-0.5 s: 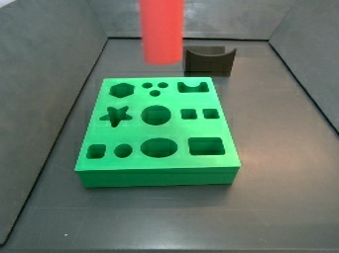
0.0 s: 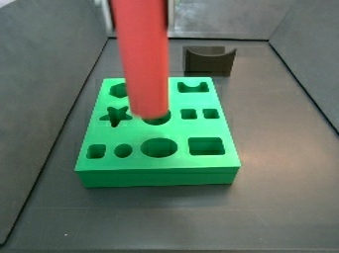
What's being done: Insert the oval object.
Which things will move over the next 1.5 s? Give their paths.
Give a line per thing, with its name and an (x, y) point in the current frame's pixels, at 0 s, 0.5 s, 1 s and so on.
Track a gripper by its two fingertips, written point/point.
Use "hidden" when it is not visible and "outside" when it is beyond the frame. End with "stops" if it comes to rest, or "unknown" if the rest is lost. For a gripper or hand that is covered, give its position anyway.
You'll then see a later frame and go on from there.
red oval peg: (144, 51) (150, 95) (154, 98) (152, 107)
robot gripper: (111, 31)/(169, 29) (120, 85)/(177, 86) (125, 88)/(181, 91) (124, 98)/(178, 102)

